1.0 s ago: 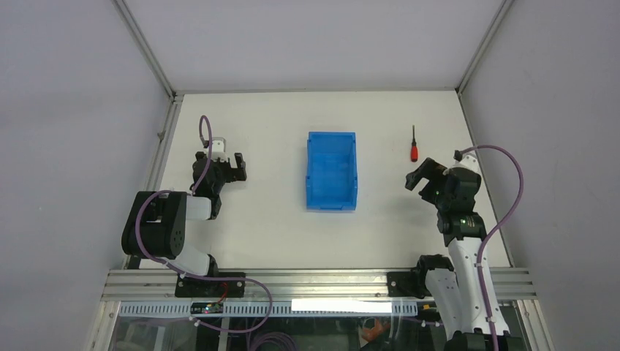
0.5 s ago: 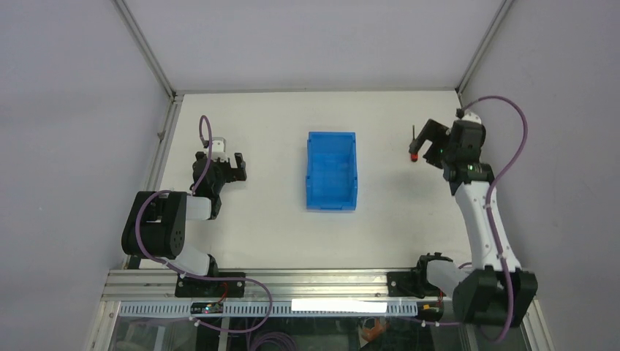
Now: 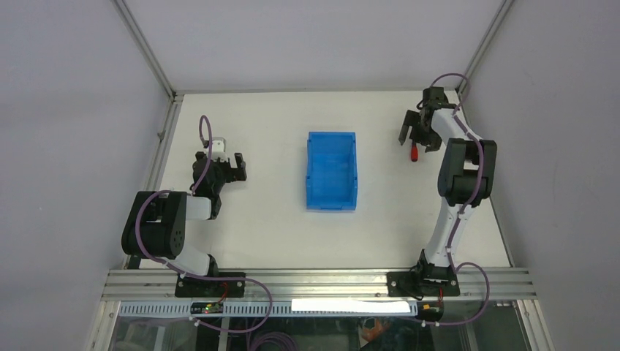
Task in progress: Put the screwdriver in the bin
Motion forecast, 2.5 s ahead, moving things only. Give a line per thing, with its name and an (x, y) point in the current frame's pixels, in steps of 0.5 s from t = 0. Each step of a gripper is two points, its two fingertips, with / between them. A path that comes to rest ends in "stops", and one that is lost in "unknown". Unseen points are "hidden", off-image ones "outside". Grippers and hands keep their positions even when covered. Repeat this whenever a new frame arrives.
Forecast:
red-handled screwdriver: (414, 143) (415, 143) (398, 124) (333, 154) (326, 177) (326, 177)
right gripper: (401, 143)/(426, 150) (412, 148)/(419, 150) (394, 131)/(402, 133) (329, 166)/(338, 166) (322, 187)/(332, 186) (319, 168)/(342, 170)

